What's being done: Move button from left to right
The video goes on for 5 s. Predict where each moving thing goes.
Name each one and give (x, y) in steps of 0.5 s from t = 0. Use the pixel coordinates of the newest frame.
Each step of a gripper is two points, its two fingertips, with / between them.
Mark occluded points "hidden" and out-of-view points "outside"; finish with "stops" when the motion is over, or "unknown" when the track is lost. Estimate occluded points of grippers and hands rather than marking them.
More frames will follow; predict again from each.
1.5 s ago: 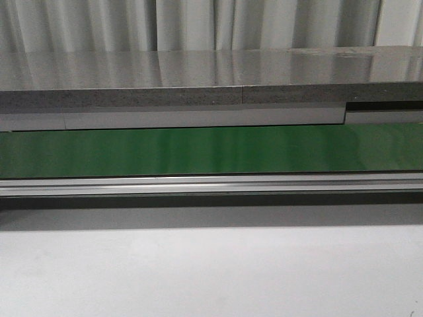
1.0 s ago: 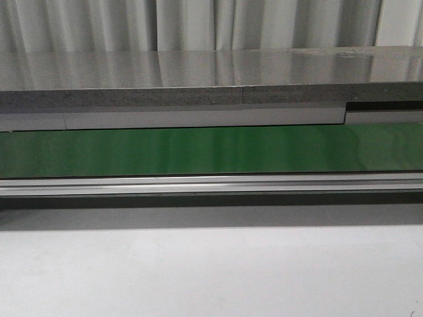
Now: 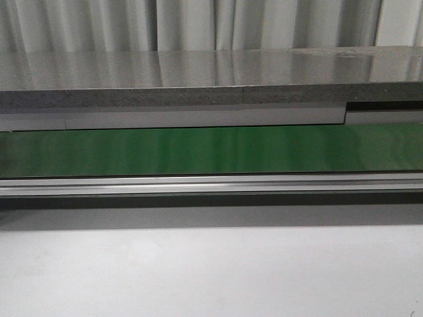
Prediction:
black push button with yellow cap: hidden hidden hidden hidden (37, 140) (66, 139) (94, 139) (121, 139) (144, 138) (167, 137) (192, 136)

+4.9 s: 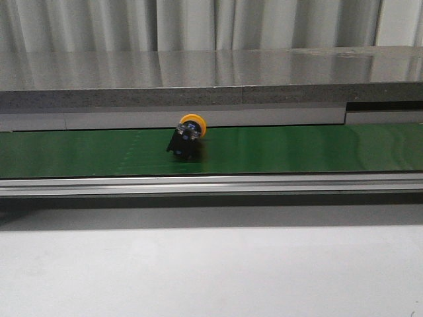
black push button with yellow cap: (186, 137) (212, 135) (239, 135) (264, 135) (289, 135) (323, 123) (364, 93) (398, 69) hidden hidden hidden
robot's right gripper: outside outside outside (340, 91)/(397, 110) (296, 104)/(344, 120) (295, 128)/(338, 142) (307, 128)/(329, 135) outside outside outside outside

